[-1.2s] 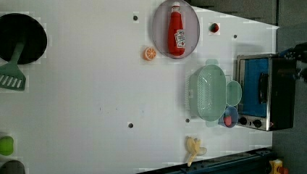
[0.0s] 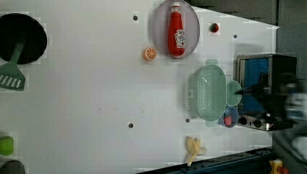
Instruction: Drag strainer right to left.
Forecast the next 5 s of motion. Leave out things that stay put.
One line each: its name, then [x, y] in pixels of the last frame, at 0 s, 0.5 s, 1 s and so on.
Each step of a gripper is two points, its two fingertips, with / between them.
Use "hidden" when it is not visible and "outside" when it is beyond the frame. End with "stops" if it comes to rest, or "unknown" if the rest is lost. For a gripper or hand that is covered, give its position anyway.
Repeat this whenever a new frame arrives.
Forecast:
green oval strainer: [208, 93] [208, 93] [207, 93] [203, 93] [196, 93] [187, 93] [175, 94] [163, 94] [151, 94] [137, 95] [125, 96]
black robot gripper: [234, 93]/[249, 117] [201, 93]/[207, 112] [197, 82]/[199, 102] [194, 82]/[195, 104] [186, 83]/[187, 106] [174, 84]/[175, 108] [161, 84]/[163, 107] [148, 83]/[150, 106] [134, 83]/[137, 106] [119, 85]/[123, 109] [106, 86]/[111, 111]

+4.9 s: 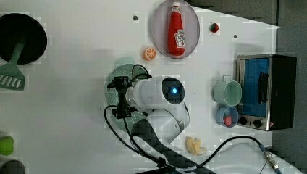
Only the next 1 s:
green oval strainer: [127, 96] [122, 96] [120, 97]
black robot gripper: [107, 87]/[112, 112] [102, 85]/[106, 111] [112, 89]/[119, 113]

